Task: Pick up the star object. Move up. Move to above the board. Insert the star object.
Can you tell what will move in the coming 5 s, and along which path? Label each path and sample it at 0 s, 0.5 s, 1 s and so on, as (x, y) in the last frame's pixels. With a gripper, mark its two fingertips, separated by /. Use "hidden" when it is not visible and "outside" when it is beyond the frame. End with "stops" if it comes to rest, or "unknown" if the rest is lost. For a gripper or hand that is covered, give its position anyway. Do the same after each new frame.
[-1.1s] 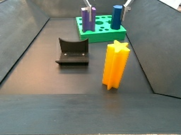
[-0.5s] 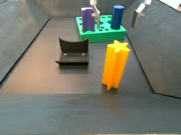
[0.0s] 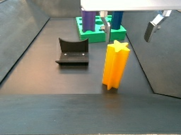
yellow star peg: (115, 65) (115, 65) (115, 65) (116, 65) (117, 64) (116, 62) (120, 50) (127, 32) (129, 16) (116, 3) (108, 0)
gripper: (109, 41)/(143, 40) (111, 49)/(145, 48) (101, 50)/(132, 50) (105, 56)/(124, 56) (110, 55)/(123, 55) (109, 53)/(122, 53) (110, 42)/(124, 42) (118, 25)/(132, 24) (121, 1)/(137, 0) outside outside

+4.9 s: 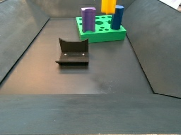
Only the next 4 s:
yellow star peg: (109, 0) (105, 0) (108, 0) (110, 0) (112, 5) (112, 9) (112, 9) (111, 9) (109, 14)
gripper: outside outside outside outside outside outside outside outside (106, 8)/(113, 8)

